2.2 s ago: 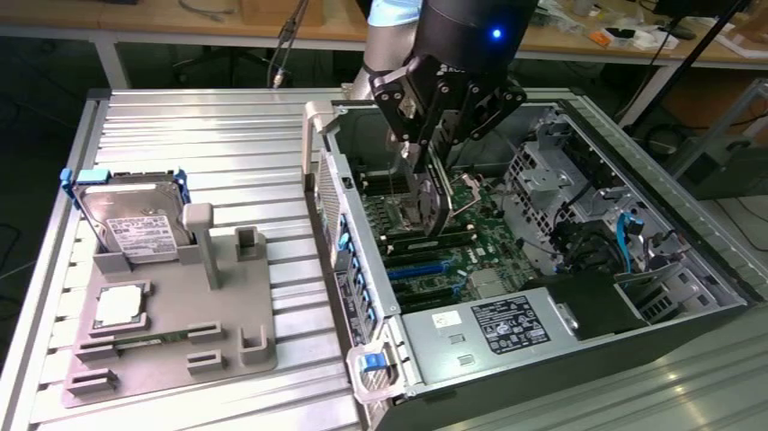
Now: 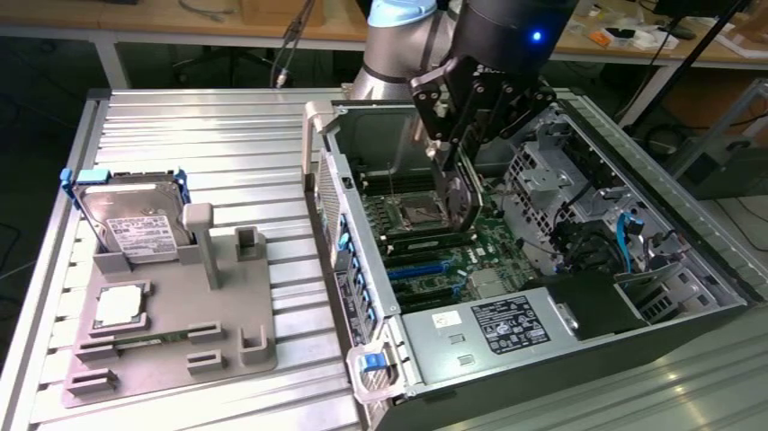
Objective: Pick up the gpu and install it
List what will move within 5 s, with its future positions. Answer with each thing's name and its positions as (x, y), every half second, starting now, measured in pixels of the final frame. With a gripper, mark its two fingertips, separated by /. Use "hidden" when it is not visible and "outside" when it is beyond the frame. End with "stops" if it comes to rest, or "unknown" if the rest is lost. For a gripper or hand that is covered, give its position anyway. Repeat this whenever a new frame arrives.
green graphics card with black fan: (450, 175) (456, 174) (462, 173) (468, 173) (474, 172) (479, 171) (485, 170) (491, 169) (497, 169) (504, 168) (510, 166)
gripper: (461, 163)/(445, 163) (467, 162)/(451, 163) (472, 162)/(457, 162) (478, 161)/(462, 162) (483, 161)/(468, 162) (488, 161)/(473, 161) (494, 160)/(479, 161) (501, 160)/(486, 160) (508, 159)/(493, 160) (516, 158)/(502, 159) (523, 158)/(508, 159)

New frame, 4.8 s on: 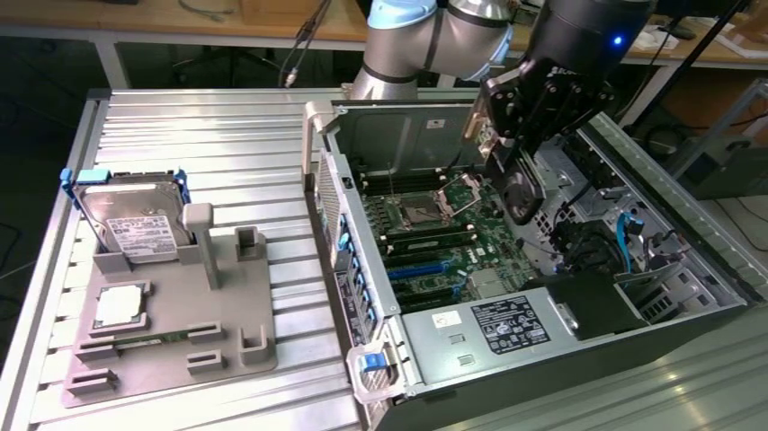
gripper: (520, 158)/(506, 159) (527, 158)/(513, 158) (534, 157)/(520, 158) stops

